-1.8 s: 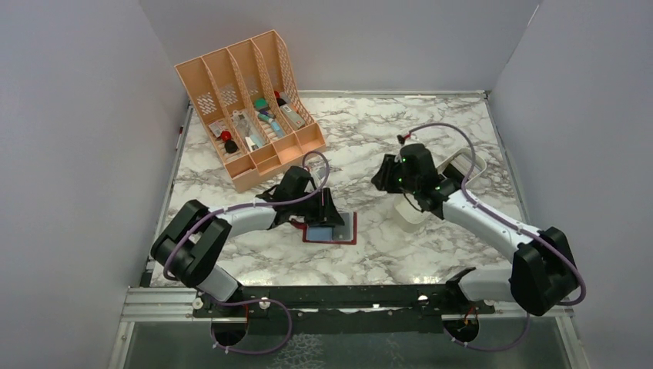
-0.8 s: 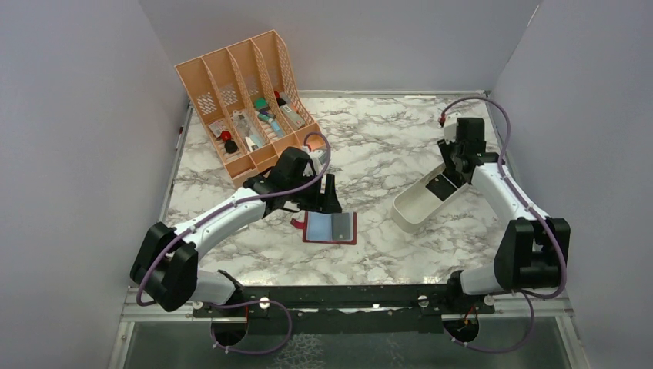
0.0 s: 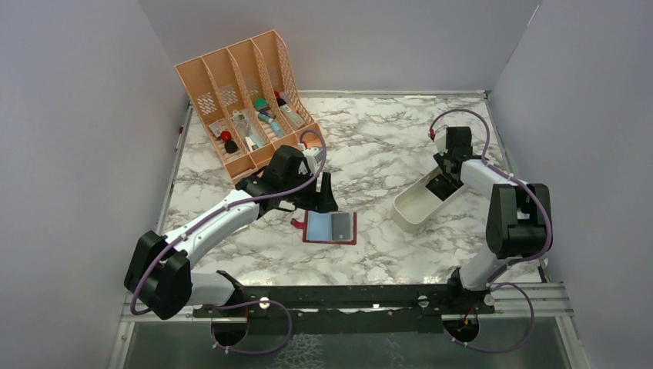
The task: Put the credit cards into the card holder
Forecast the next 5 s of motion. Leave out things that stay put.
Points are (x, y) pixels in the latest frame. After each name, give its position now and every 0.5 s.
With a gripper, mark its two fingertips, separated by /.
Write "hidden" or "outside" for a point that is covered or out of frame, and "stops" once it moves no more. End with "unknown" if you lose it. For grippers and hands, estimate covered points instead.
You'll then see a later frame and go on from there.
black credit card: hidden hidden hidden (456, 172) (456, 165) (428, 157) (376, 188) (345, 216) (338, 221) stops
robot's left gripper: (320, 203)/(337, 207) (320, 203)/(337, 207) (320, 203)/(336, 207) (320, 203)/(336, 207) (319, 203)/(335, 207) (314, 208)/(331, 210) (308, 221)/(321, 219) (302, 224)/(310, 222) (303, 229)/(306, 229) stops
robot's right gripper: (458, 175)/(470, 168) (462, 170)/(472, 164) (464, 166)/(471, 162) (465, 162)/(465, 162) (454, 155)/(454, 155) (433, 151)/(433, 151) (377, 186)/(377, 186) (347, 213)/(347, 213) (343, 218)/(343, 218) stops

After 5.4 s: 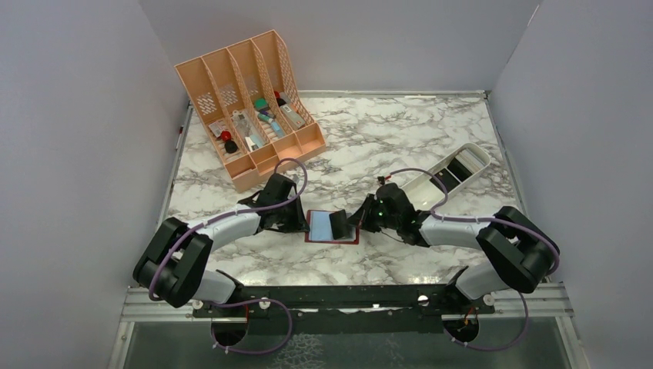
black credit card: (339, 224) (341, 225) (339, 226) (338, 226) (335, 226) (331, 225) (327, 226) (327, 229) stops
robot's right gripper: (347, 221)/(347, 221) (348, 223)/(348, 223) (349, 225)/(349, 225) (346, 226)/(346, 226) (342, 222)/(342, 222) (334, 224)/(334, 224) (332, 226)/(333, 227) (329, 229)/(334, 230) stops

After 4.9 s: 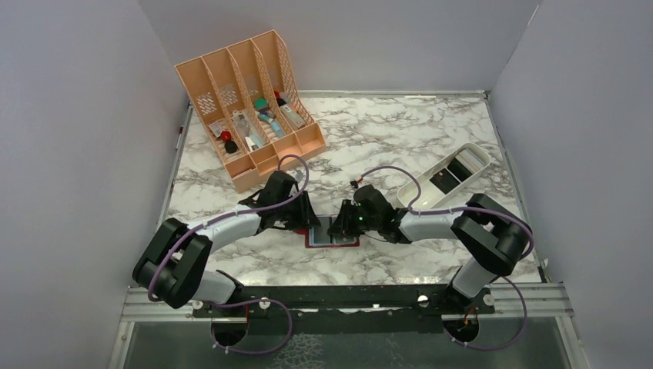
black credit card: (323, 231) (321, 231) (321, 231) (321, 231) (321, 231) (321, 231) (321, 231) (321, 231) (325, 231) (339, 230) (346, 229)
robot's left gripper: (313, 225)/(320, 223) (314, 225)/(321, 223) (310, 224)/(317, 223) (309, 223)/(313, 222) (309, 222)/(319, 219) (312, 222)/(322, 220) (311, 223)/(321, 221) (313, 222)/(323, 220) (318, 220)/(328, 217) (331, 218)/(340, 215) (341, 219)/(349, 217)
robot's right gripper: (329, 231)/(331, 232) (329, 232)/(329, 232) (331, 230)/(333, 230) (329, 224)/(329, 224) (331, 229)/(331, 229) (331, 229)/(331, 229) (331, 229)/(331, 229) (331, 229)/(331, 229) (333, 224)/(341, 224) (367, 190)/(380, 188) (401, 163)/(417, 162)

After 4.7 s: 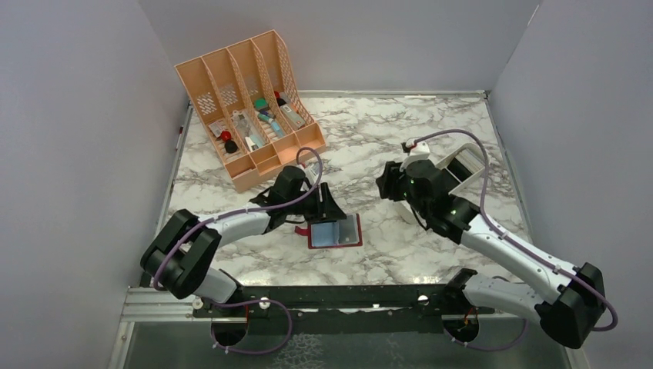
robot's left gripper: (337, 218)/(346, 216) (338, 215)/(347, 214) (320, 193)/(344, 195) (309, 191)/(335, 197) (307, 189)/(333, 196) stops
robot's right gripper: (379, 179)/(393, 177) (418, 152)/(434, 152) (447, 158)/(464, 155) (454, 166)/(470, 159) (461, 167)/(474, 160) (465, 163)/(472, 159) (468, 159)/(471, 158) (464, 158)/(464, 158) (465, 146)/(465, 146) (467, 152)/(467, 152) (468, 154)/(469, 154)

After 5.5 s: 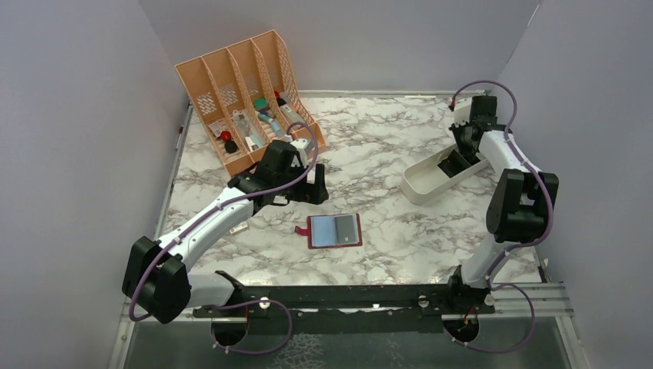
black credit card: (466, 158) (466, 158) (466, 158) (466, 158) (466, 158) (467, 157) (469, 155) (470, 151) (467, 146) (433, 151) (402, 174)
robot's left gripper: (302, 191)/(327, 196) (302, 191)/(327, 196) (302, 191)/(327, 196) (302, 191)/(328, 196) (303, 191)/(328, 196) (302, 191)/(328, 196) (303, 191)/(328, 196) (303, 191)/(328, 197) (303, 192)/(328, 197) (304, 196)/(328, 200) (307, 211)/(328, 211)
robot's right gripper: (463, 151)/(465, 151) (461, 155)/(472, 151) (466, 153)/(478, 146) (467, 156)/(477, 150) (471, 153)/(478, 149) (473, 152)/(477, 150) (476, 149)/(478, 147) (471, 143)/(471, 143) (469, 138)/(469, 138) (440, 143)/(440, 143) (384, 175)/(384, 175)

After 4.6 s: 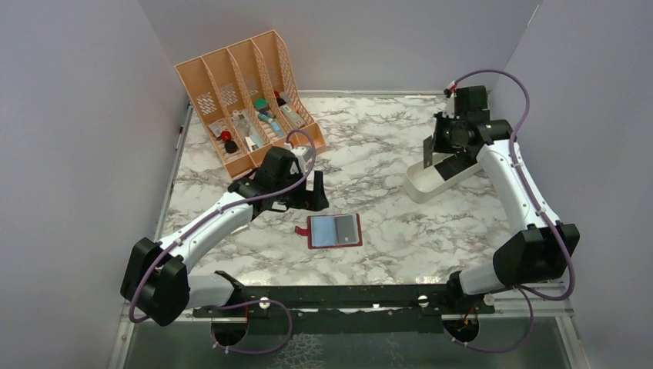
black credit card: (428, 152) (398, 177) (369, 202) (350, 217) (343, 221) (340, 227) (342, 230) (340, 229) (334, 230) stops
robot's left gripper: (304, 200)/(328, 204) (308, 211)/(328, 211) (309, 227)/(317, 227) (310, 233)/(313, 232) stops
robot's right gripper: (431, 148)/(431, 148) (380, 181)/(380, 181) (367, 211)/(367, 211) (353, 214)/(353, 214) (347, 218)/(347, 218) (344, 223)/(344, 223) (347, 227)/(347, 227) (345, 226)/(345, 226) (335, 227)/(337, 228) (339, 225)/(345, 226) (333, 232)/(336, 232)

